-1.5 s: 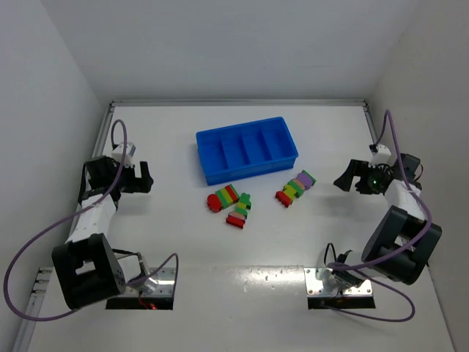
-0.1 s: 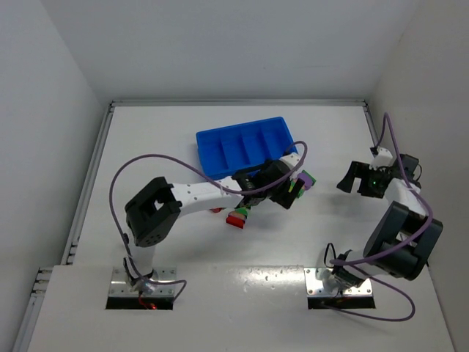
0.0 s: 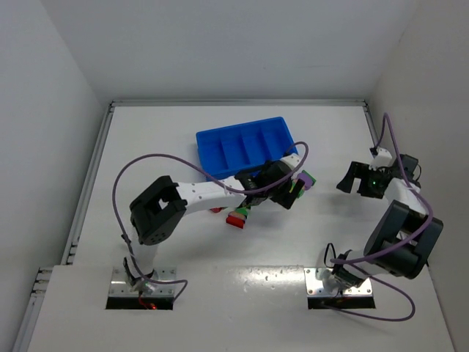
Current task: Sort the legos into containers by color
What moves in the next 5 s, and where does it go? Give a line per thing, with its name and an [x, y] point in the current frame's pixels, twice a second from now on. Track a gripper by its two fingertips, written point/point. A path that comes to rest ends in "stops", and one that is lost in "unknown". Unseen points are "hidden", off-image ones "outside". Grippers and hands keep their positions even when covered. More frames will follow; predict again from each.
red lego brick: hidden hidden hidden [263, 221] [258, 230] stops
lime lego brick: hidden hidden hidden hidden hidden hidden hidden [256, 158] [262, 172] [269, 192] [270, 202]
lime lego brick: [291, 191] hidden hidden hidden hidden hidden hidden [259, 161] [265, 175] [272, 194] [273, 205]
green lego brick: [292, 185] hidden hidden hidden hidden hidden [268, 201] [268, 201] [268, 201] [268, 201] hidden
green lego brick: [298, 192] hidden hidden hidden [271, 212] stops
purple, pink and green lego stack: [305, 180] [305, 181] [306, 181] [296, 194] [283, 205] stops
robot's left gripper: [272, 183]/[292, 197] [281, 180]/[301, 193] [280, 184]/[296, 196] [272, 195]/[282, 206] [258, 197]/[266, 211] [261, 192]/[270, 206] [253, 170]/[264, 178] [264, 157]/[266, 156] [266, 172]/[267, 170] [276, 195]/[274, 196] [277, 207]/[275, 206]
robot's right gripper: [338, 186]/[359, 190] [337, 188]/[357, 193] [337, 189]/[357, 194] [331, 190]/[350, 194] [303, 190]/[316, 191] [295, 195]/[304, 198] [295, 197]/[303, 199] [295, 197]/[303, 199] [292, 194]/[303, 186] [288, 194]/[298, 174] [291, 211]/[296, 182]

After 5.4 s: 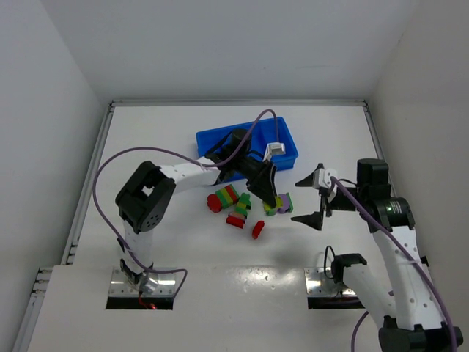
lime lego brick: [271, 202] [275, 205] [277, 207] [277, 207] [277, 208] [273, 209] [265, 194] [259, 180] [259, 180] [259, 180] [254, 179]
lime lego brick: [275, 205] [280, 207] [283, 208] [284, 208] [284, 208] [280, 209] [272, 196] [267, 183] stops
robot's left gripper: [279, 207]/[276, 206] [282, 213]/[280, 213] [285, 213]/[282, 213] [286, 213]/[283, 212] [285, 213]/[282, 212] [273, 202]/[269, 201] [246, 182]/[249, 198] [246, 189]/[248, 205] [258, 176]/[258, 190] [262, 176]/[261, 181] [260, 174]/[260, 179]
robot's right gripper: [291, 217]/[294, 185] [284, 220]/[284, 189] [282, 216]/[280, 194] [282, 216]/[281, 201] [282, 215]/[280, 203] [282, 216]/[281, 205] [270, 201]/[271, 193] [264, 186]/[264, 181] stops

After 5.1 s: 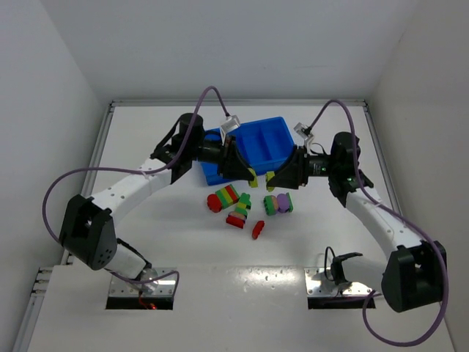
lime lego brick: [252, 178] [250, 156] [249, 137] [252, 130] [257, 123] [278, 134] [281, 147] stops
lime lego brick: [270, 181] [276, 166] [280, 153] [279, 154] stops
robot's left gripper: [254, 172]/[254, 177] [242, 149]/[247, 153] [243, 130]/[249, 134] [244, 132]/[249, 134] [255, 116]/[261, 119] [274, 128]/[280, 131] [270, 128]/[283, 133] [256, 144]/[268, 156] [250, 210]/[259, 226] [252, 223]/[261, 238] [258, 230]/[260, 233]
robot's right gripper: [267, 182]/[267, 179] [273, 156]/[277, 153] [278, 154]/[283, 151] [277, 144]/[286, 138] [277, 131]/[292, 124] [295, 151]/[312, 141] [294, 170]/[309, 159] [301, 172]/[319, 164] [304, 169]/[323, 163] [306, 169]/[325, 164] [310, 171]/[328, 166]

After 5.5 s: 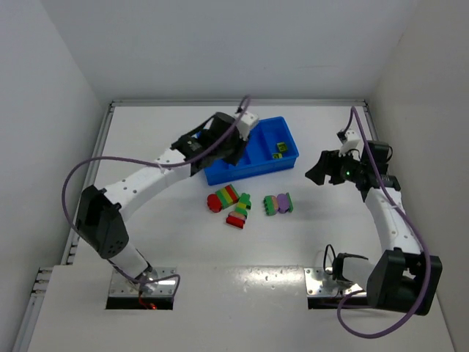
green lego brick: [268, 201] [268, 201] [268, 201] [268, 201] [268, 201] [268, 201] [268, 201] [267, 200] [261, 186] [253, 170] [252, 173]
green lego brick: [270, 210] [270, 210] [270, 210] [270, 210] [270, 210] [270, 210] [270, 210] [269, 209] [261, 196] [249, 183] [227, 201]
purple, pink and green lego stack: [283, 203] [283, 203] [283, 203] [283, 203] [283, 203] [283, 203] [283, 203] [281, 202] [274, 191] [266, 179] [263, 182]
robot's left gripper: [238, 152]/[243, 156] [213, 147]/[218, 149] [208, 148]/[219, 152] [208, 149]/[221, 152] [215, 140]/[226, 143] [215, 145]/[225, 148] [214, 145]/[225, 148] [213, 155]/[223, 157] [218, 176]/[226, 178] [237, 177]/[243, 178] [244, 177]/[249, 178]
robot's right gripper: [306, 173]/[323, 170] [304, 174]/[320, 171] [301, 186]/[314, 180] [294, 205]/[299, 187] [287, 216]/[285, 193] [284, 216]/[280, 194] [283, 216]/[278, 194] [281, 211]/[278, 196] [274, 195]/[276, 179] [261, 189]/[264, 172] [258, 193]/[261, 176]

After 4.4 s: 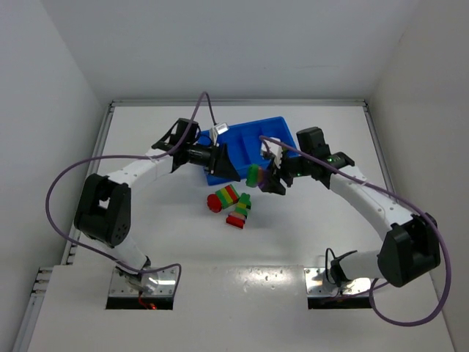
green lego brick: [251, 181] [230, 198] [208, 216] [179, 237] [169, 252] stops
purple, pink and green lego stack: [266, 178] [263, 182] [261, 185] [264, 186] [272, 185] [287, 181] [294, 170] [296, 154] [295, 148] [294, 143] [292, 141]
robot's left gripper: [236, 178]/[241, 179] [244, 176]/[249, 177] [249, 180]/[252, 181] [241, 178]/[244, 179] [215, 128]/[224, 131] [207, 136]/[216, 139] [208, 135]/[217, 138] [201, 126]/[211, 131] [210, 136]/[219, 141] [229, 135]/[237, 140] [230, 137]/[238, 142]
robot's right gripper: [262, 188]/[265, 172] [258, 193]/[261, 176] [258, 195]/[261, 178] [265, 196]/[268, 179] [272, 197]/[277, 181] [286, 189]/[296, 175] [295, 170]/[308, 159] [293, 160]/[306, 149] [293, 153]/[305, 144] [291, 147]/[304, 140] [289, 146]/[302, 140]

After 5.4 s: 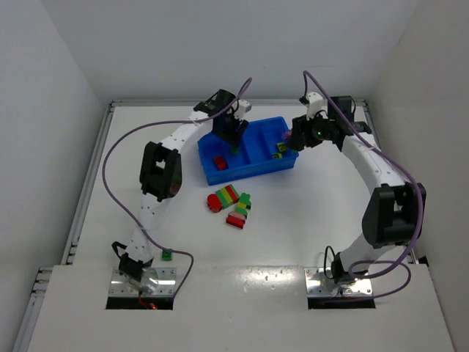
green lego brick: [234, 150] [235, 163] stops
purple, pink and green lego stack: [292, 141] [291, 142] [292, 145] [295, 149] [297, 159] [299, 165] [300, 169] [300, 173] stops
robot's left gripper: [226, 138]/[238, 146] [229, 129]/[240, 140] [182, 176]/[185, 193] [172, 216]/[170, 232] [166, 236]/[160, 253] [170, 244]/[162, 258] [168, 246]/[162, 263] [165, 253]/[165, 253] [161, 257]/[161, 257] [166, 255]/[166, 255] [169, 254]/[169, 254]
robot's right gripper: [289, 144]/[301, 138] [288, 144]/[301, 138] [287, 150]/[299, 144] [291, 156]/[304, 149] [293, 166]/[307, 159] [296, 171]/[309, 163] [297, 174]/[310, 166] [298, 180]/[311, 172] stops

